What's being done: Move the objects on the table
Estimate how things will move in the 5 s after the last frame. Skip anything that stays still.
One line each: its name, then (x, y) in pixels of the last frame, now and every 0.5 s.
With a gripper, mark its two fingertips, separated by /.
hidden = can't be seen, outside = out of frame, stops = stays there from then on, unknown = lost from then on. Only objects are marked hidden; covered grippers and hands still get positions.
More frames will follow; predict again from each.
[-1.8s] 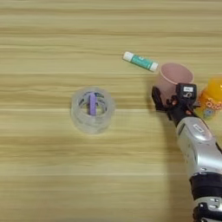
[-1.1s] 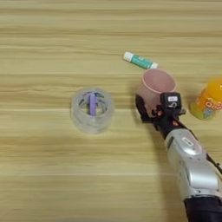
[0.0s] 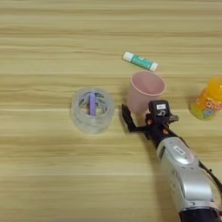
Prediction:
orange juice bottle: (211, 96) (211, 96) (211, 96) (211, 96) (211, 96) (211, 96) (211, 96) (211, 96) (213, 96) (202, 87) (194, 86)
black two-finger gripper: (123, 103)/(155, 99) (130, 112)/(163, 108) (146, 116)/(180, 114) (173, 112)/(206, 113) (187, 110)/(219, 113) (196, 100)/(220, 104) (198, 91)/(220, 94) (199, 85)/(220, 88) (203, 84)/(220, 86) (190, 77)/(215, 79) (180, 79)/(208, 80)

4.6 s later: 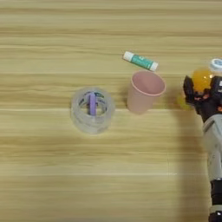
orange juice bottle: (199, 85) (192, 86) (186, 86) (183, 87) stops
black two-finger gripper: (187, 76)/(213, 77) (178, 80)/(206, 80) (169, 85)/(200, 84) (166, 88)/(199, 86) (170, 94)/(204, 94) (161, 106)/(195, 105) (144, 122)/(176, 115) (127, 133)/(158, 120) (117, 126)/(145, 103) (94, 130)/(114, 98) (85, 134)/(97, 102)

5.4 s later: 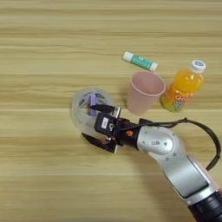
clear tape roll with purple insert: (93, 110) (95, 111) (96, 113) (98, 106) (99, 96) (105, 83) (118, 64) (130, 44) (183, 36) (213, 47) (220, 72)
black two-finger gripper: (82, 133)/(89, 107) (80, 130)/(87, 109) (79, 127)/(85, 112) (79, 119)/(86, 105) (79, 109)/(88, 97) (84, 96)/(92, 85) (94, 77)/(105, 65) (104, 58)/(117, 45) (154, 46)/(173, 35) outside outside

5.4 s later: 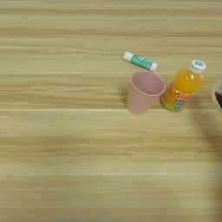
clear tape roll with purple insert: (219, 95) (217, 112) (215, 112) (213, 112) stops
black two-finger gripper: (215, 92)/(220, 85) (206, 108)/(220, 102) (201, 105)/(220, 99) (197, 102)/(220, 97) (193, 97)/(220, 93) (192, 91)/(220, 87) (190, 85)/(220, 81) (182, 83)/(219, 79) (176, 80)/(212, 75) (173, 77)/(208, 73) (172, 75)/(206, 71)

